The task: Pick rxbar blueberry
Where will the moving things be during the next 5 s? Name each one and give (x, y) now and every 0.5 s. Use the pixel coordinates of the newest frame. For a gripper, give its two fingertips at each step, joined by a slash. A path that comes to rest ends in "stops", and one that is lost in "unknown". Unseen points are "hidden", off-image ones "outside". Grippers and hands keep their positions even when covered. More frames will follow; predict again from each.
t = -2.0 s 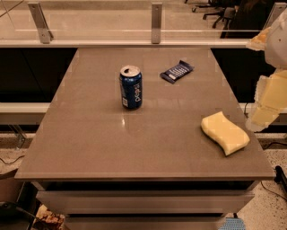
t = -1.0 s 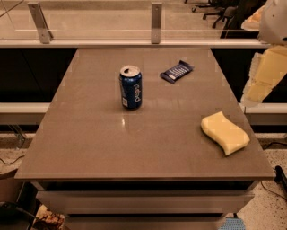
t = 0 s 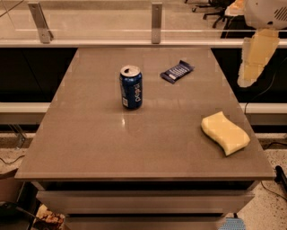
robot gripper: (244, 84)/(226, 13) (245, 76)/(218, 10) (242, 69)/(214, 8) (235, 64)/(210, 8) (221, 62)/(200, 9) (216, 64)/(196, 14) (211, 66)/(190, 20) (207, 69)/(184, 25) (202, 73)/(176, 30) (197, 77)/(170, 38) (197, 80)/(169, 44)

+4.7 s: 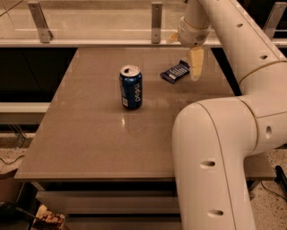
dark blue snack bar: (177, 72) (177, 72) (177, 72) (177, 72) (177, 72) (177, 72) (177, 74) (178, 76) (176, 74) (174, 68) (173, 62)
robot gripper: (195, 79)/(168, 41) (198, 81)/(170, 45) (199, 83)/(170, 49) (197, 84)/(167, 52) (194, 84)/(167, 59) (190, 83)/(170, 65) (188, 81)/(174, 67) (186, 79)/(177, 69) (184, 76)/(175, 66) (183, 71)/(174, 60) (183, 65)/(174, 54)

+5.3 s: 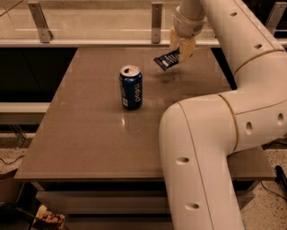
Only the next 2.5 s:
dark blue snack bar: (173, 58) (172, 54) (173, 52) (173, 51) (174, 45) (175, 40)
robot gripper: (182, 61)/(174, 50) (183, 57)/(173, 45) (184, 55)/(174, 43) (185, 55)/(175, 42) (186, 50)/(175, 36) (187, 45)/(176, 30)

